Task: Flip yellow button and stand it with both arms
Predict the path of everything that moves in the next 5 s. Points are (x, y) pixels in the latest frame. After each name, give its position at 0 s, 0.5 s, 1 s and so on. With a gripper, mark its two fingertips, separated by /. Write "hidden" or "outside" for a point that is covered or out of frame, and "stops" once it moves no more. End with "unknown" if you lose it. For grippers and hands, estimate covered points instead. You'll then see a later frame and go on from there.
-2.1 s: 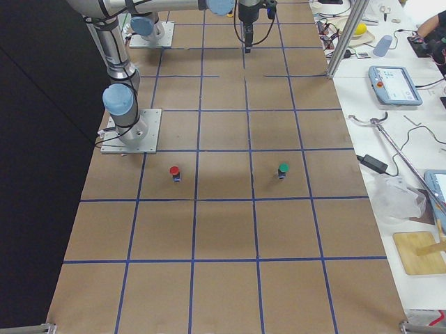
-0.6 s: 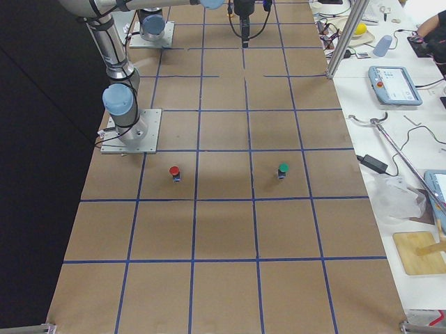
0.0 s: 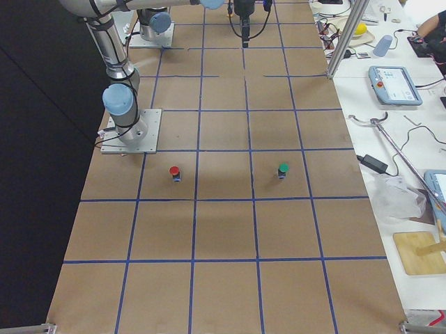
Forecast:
robot's left gripper: outside/(227, 0) outside/(227, 6) (232, 4)/(227, 9) (232, 6)/(228, 10) (233, 6)/(231, 8) (239, 10)/(238, 10) (241, 16)/(241, 12) (244, 9)/(244, 1) (242, 3)/outside stops
robot's right gripper: (244, 33)/(245, 47) (244, 33)/(246, 47) (245, 33)/(246, 47) (245, 33)/(246, 47) (245, 33)/(246, 47) (245, 34)/(246, 48) (246, 34)/(246, 48) (250, 33)/(246, 52) (253, 22)/(242, 43) (255, 3)/(243, 23) (246, 0)/(236, 19)

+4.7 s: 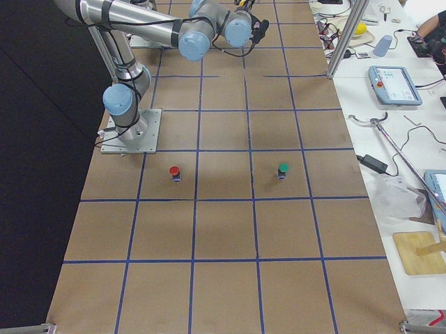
yellow push button: (242, 3) hidden hidden hidden hidden hidden hidden hidden (222, 78) (221, 95) (221, 123)
robot's left gripper: (242, 3)/outside (242, 3)/outside (242, 2)/outside (242, 2)/outside (243, 2)/outside (242, 3)/outside (242, 3)/outside (244, 15)/(247, 2) (245, 19)/(249, 16) (246, 7)/(249, 10) outside
robot's right gripper: (250, 0)/(239, 21) outside/(233, 19) outside/(235, 14) outside/(238, 13) outside/(241, 7) outside/(241, 7) (249, 7)/(244, 17) (242, 33)/(241, 43) (226, 65)/(231, 72) (217, 90)/(225, 95) (216, 124)/(225, 127)

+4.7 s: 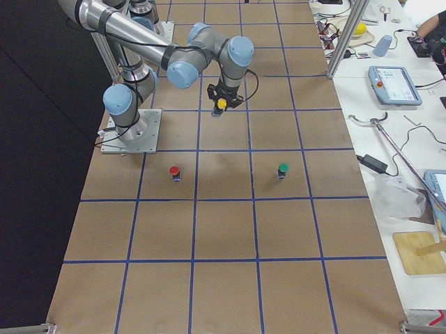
yellow push button: (220, 108) (223, 138) (226, 160) (225, 165) (224, 168) stops
robot's left gripper: outside/(247, 3) outside outside outside stops
robot's right gripper: (216, 106)/(225, 110) (220, 142)/(230, 143) (222, 160)/(231, 156) (223, 166)/(228, 159) (221, 172)/(226, 164) (220, 176)/(230, 163) (230, 174)/(247, 161) (241, 146)/(260, 137) (241, 106)/(262, 104) (237, 70)/(259, 72) (236, 47)/(255, 56)

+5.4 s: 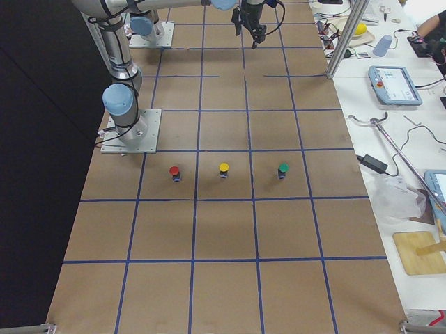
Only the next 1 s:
robot's right gripper: (239, 36)/(254, 48) (238, 30)/(243, 45) (236, 31)/(236, 45)

